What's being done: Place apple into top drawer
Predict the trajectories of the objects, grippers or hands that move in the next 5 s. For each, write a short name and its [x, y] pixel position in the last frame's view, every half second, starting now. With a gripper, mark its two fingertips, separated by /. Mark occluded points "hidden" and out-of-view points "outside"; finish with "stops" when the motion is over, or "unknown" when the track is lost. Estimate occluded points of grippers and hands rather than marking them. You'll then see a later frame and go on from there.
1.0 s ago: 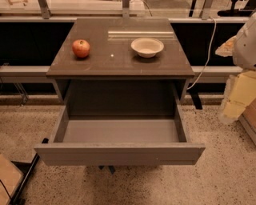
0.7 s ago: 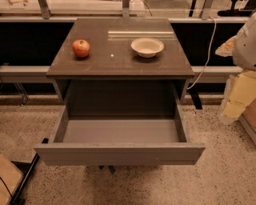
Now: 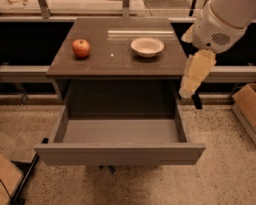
robot gripper with yellow fingers: [185, 94]/[183, 39] [166, 83]/[169, 32] [148, 71]/[155, 25] [128, 61]/[139, 20] [105, 53]/[120, 20] [94, 53]/[110, 23] [88, 54]/[105, 28] [81, 56]/[97, 32] [71, 57]/[88, 34] [67, 56]/[79, 39] [71, 53]/[79, 41]

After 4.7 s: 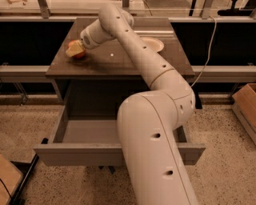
red apple: [76, 49] [82, 48] [88, 53] [96, 60] [111, 82] [121, 101] [124, 108] [123, 109] [123, 116] [122, 122] [119, 125]
robot gripper with yellow fingers: [68, 54]/[75, 42] [73, 52]/[80, 41] [80, 58]/[87, 45] [88, 67]/[95, 52] [104, 90]/[110, 73] [113, 108]/[119, 93] [116, 115]/[121, 100] [116, 117]/[121, 101] [116, 123]/[121, 108] [116, 128]/[120, 115] [112, 131]/[117, 118]

